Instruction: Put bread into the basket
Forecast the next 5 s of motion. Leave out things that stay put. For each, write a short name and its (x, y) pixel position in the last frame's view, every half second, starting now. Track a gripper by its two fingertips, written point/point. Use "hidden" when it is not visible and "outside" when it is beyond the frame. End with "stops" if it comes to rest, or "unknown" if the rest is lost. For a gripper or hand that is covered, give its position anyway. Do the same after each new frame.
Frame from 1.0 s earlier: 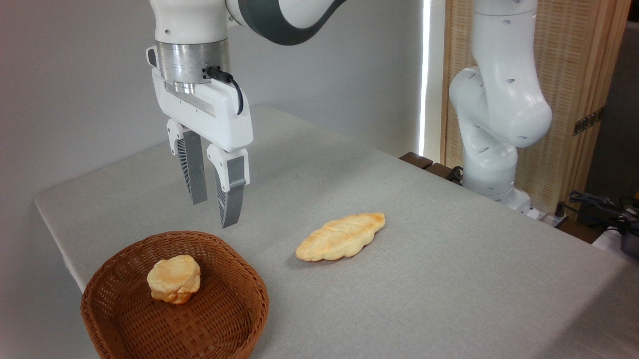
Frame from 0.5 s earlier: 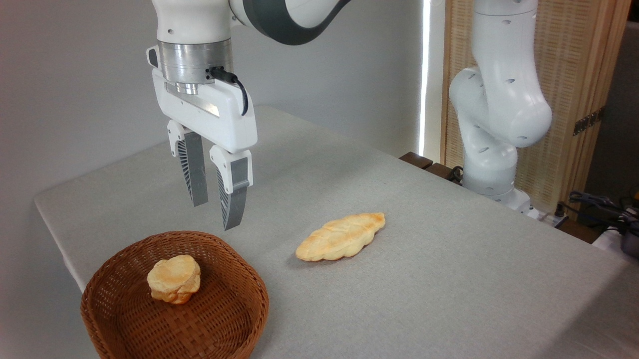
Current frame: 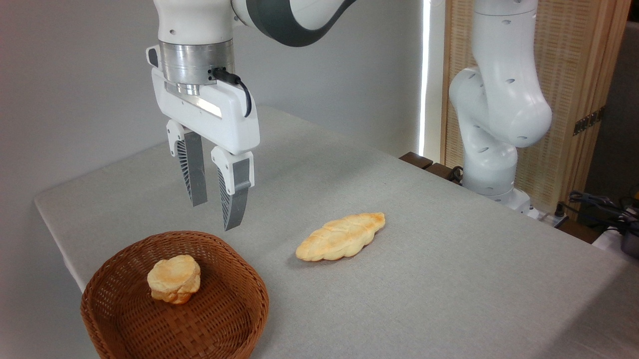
white gripper with gray fingers: (200, 203)/(233, 227) (202, 201)/(235, 226) (231, 204)/(263, 227) (274, 213)/(305, 236) (299, 219)/(323, 246) (311, 224)/(332, 254) (315, 229)/(335, 257) (319, 234)/(338, 261) (323, 237)/(341, 261) stops

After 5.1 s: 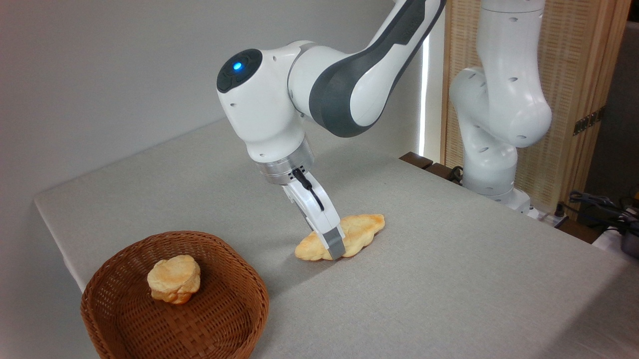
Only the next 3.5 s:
long leaf-shaped bread: (339, 237) (332, 235) (297, 217) (227, 223) (192, 243) (180, 280) (186, 313) (186, 313)
white gripper with gray fingers: (326, 238)/(338, 256) (316, 231)/(329, 248) (280, 212)/(293, 229) (210, 214)/(222, 232) (172, 228)/(188, 252) (154, 235)/(174, 267) (169, 218)/(195, 253) (193, 198)/(226, 229)

